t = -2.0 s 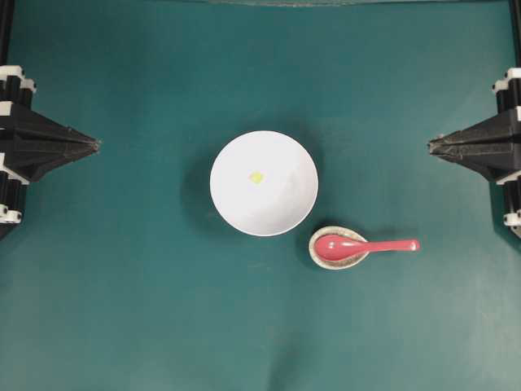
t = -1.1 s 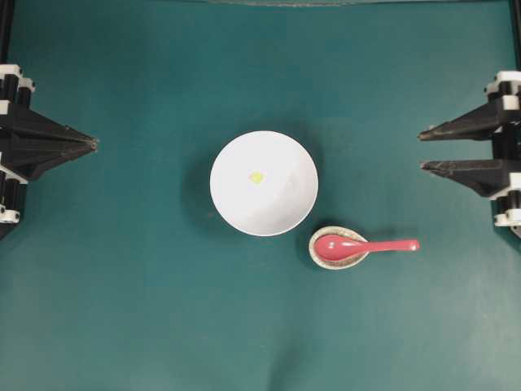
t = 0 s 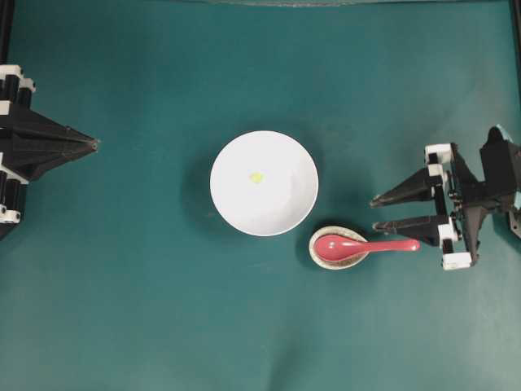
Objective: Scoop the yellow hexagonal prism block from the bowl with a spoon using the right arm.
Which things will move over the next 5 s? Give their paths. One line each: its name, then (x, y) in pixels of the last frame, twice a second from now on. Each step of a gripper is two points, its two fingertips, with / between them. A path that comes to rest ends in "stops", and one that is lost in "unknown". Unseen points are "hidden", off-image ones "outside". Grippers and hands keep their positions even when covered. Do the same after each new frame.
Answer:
red spoon: (365, 247) (365, 247) (365, 247) (365, 247) (365, 247) (363, 247) (355, 249) (341, 244) (318, 218) (309, 196) (302, 185)
robot's left gripper: (88, 143)/(87, 151) (89, 143)/(89, 152) (89, 143)/(88, 152) (90, 143)/(89, 152) (91, 144)/(90, 153) (93, 145)/(92, 154) (97, 148)/(96, 157) (100, 150)/(99, 159) stops
robot's right gripper: (385, 237)/(378, 194) (384, 262)/(378, 221) (387, 270)/(382, 229) (386, 265)/(383, 225) (385, 264)/(382, 225) (382, 259)/(380, 232) (373, 265)/(371, 237) (362, 261)/(360, 232) (335, 220)/(335, 191) (322, 195)/(325, 168) (312, 194)/(315, 167)

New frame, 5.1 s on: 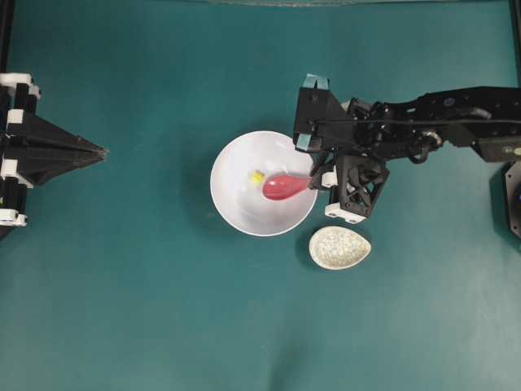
red spoon: (301, 185) (289, 183) (267, 175) (274, 172) (301, 179) (302, 186) (289, 182) (273, 176) (263, 172) (294, 176) (302, 181)
yellow hexagonal block: (256, 178) (252, 174) (244, 161) (271, 201) (263, 190) stops
robot's right gripper: (313, 193)/(316, 167) (299, 190)/(303, 165) (277, 182)/(282, 156) (284, 175)/(289, 148) (318, 187)/(325, 161) (318, 194)/(325, 168) (307, 202)/(314, 176) (276, 188)/(282, 162) (274, 178)/(281, 151) (310, 186)/(318, 159) (313, 189)/(320, 163)

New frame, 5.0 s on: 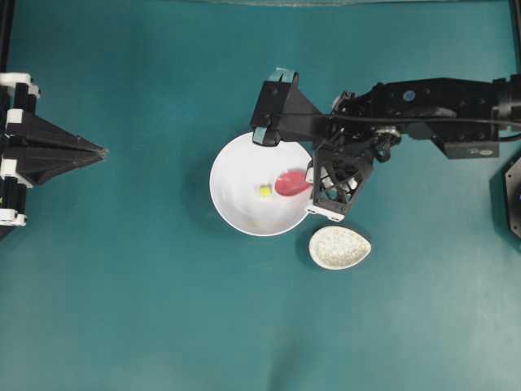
red spoon: (303, 181) (288, 180) (265, 177) (266, 173) (286, 175) (288, 185) (277, 190) (258, 189) (251, 187) stops
yellow hexagonal block: (265, 191) (258, 193) (249, 197) (253, 194) (254, 193) (254, 193) (243, 189) (226, 185) (219, 184) stops
robot's right gripper: (314, 189)/(321, 163) (299, 190)/(307, 165) (270, 186)/(277, 160) (262, 181)/(270, 155) (302, 184)/(311, 158) (301, 195)/(310, 169) (290, 204)/(299, 179) (268, 200)/(276, 175) (257, 196)/(265, 169) stops

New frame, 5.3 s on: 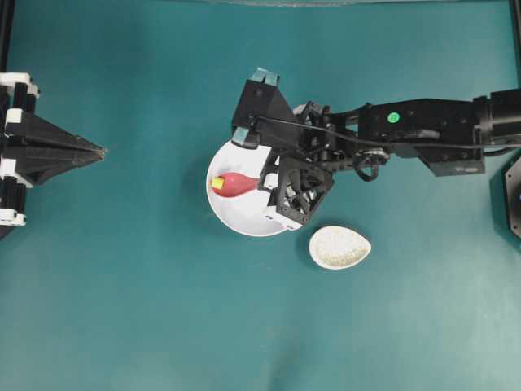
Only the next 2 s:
red spoon: (251, 184) (260, 181) (271, 175) (281, 172) (282, 172)
yellow hexagonal block: (217, 182) (226, 179) (240, 173) (251, 170) (253, 169)
robot's right gripper: (258, 193)/(266, 167) (266, 190)/(274, 165) (283, 186)/(288, 159) (302, 186)/(304, 157) (302, 186)/(304, 157)

